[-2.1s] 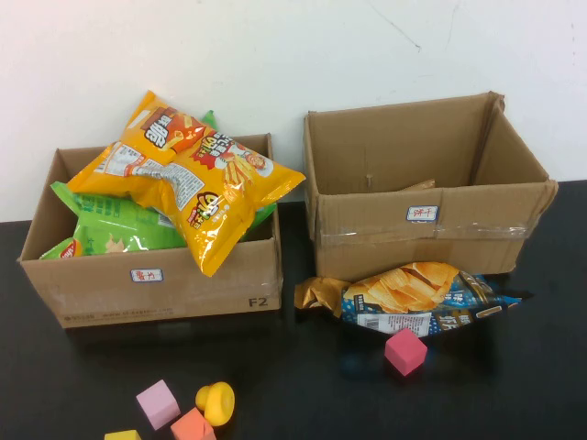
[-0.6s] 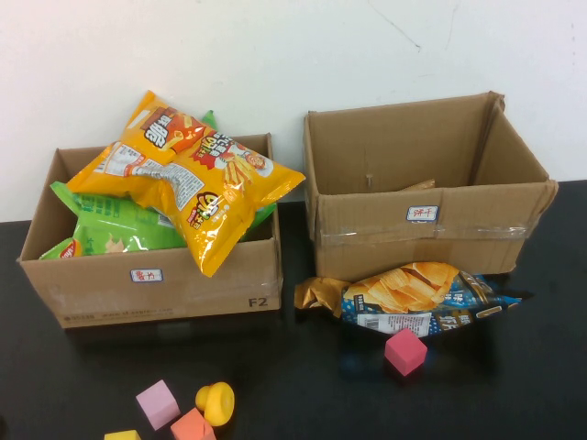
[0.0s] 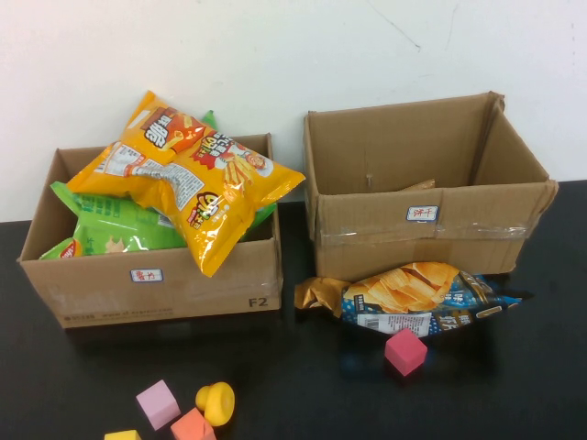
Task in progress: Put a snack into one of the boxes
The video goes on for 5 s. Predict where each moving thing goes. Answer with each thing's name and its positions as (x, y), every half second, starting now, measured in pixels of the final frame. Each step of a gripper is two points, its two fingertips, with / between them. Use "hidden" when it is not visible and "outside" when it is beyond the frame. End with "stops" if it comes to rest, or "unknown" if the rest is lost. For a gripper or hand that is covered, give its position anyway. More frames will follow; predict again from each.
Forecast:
blue chip bag: (424, 299) (424, 299) (424, 299) (424, 299) (423, 298) (421, 299) (413, 292) (373, 186) (293, 50) (164, 64) (156, 117)
robot's right gripper: outside outside outside (496, 344)/(499, 328) (437, 330)/(444, 292) (427, 323)/(427, 292) (425, 314)/(426, 310) (419, 245)/(420, 241) (286, 46)/(288, 41) (185, 90)/(186, 86) (176, 130)/(189, 83)

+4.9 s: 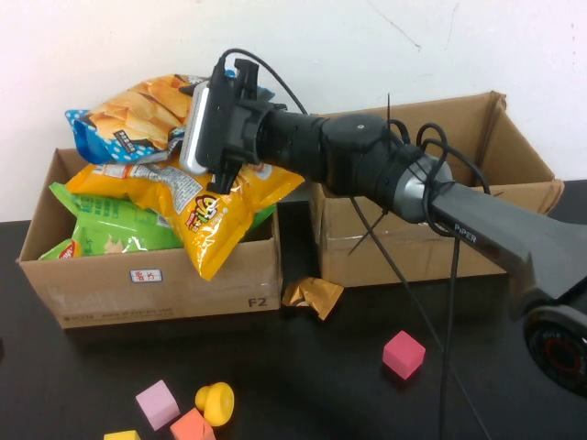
blue chip bag: (158, 116) (150, 119) (142, 123) (134, 126) stops
robot's right gripper: (181, 136)/(192, 92) (154, 106)/(170, 55) (258, 100)/(261, 89) (349, 116)/(349, 116) (346, 300)/(347, 300) (296, 338)/(295, 291) (301, 320)/(300, 275) (305, 321)/(315, 280) (304, 316)/(314, 278) (307, 309)/(316, 272) (311, 294)/(312, 290)

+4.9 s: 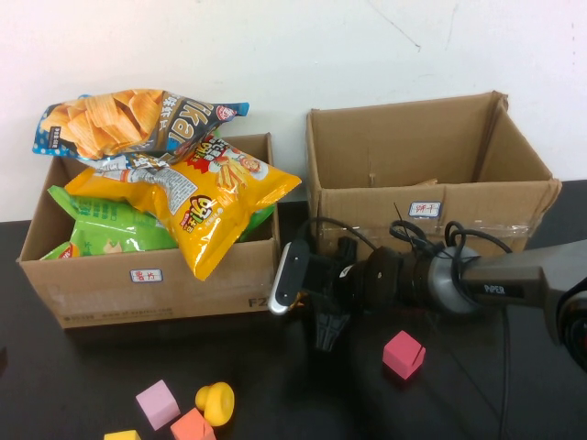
small gold snack packet: (307, 298) (299, 326) (301, 304) (321, 208) (394, 93) hidden hidden hidden hidden hidden hidden
robot's left gripper: outside outside outside outside outside outside outside outside outside (4, 383)/(4, 383) outside
robot's right gripper: (312, 296)/(314, 289) (296, 316)/(297, 313) (310, 326)/(311, 324) (335, 208)/(336, 206) (409, 105)/(412, 103) (410, 131)/(427, 114) (548, 60)/(548, 59) outside outside outside outside

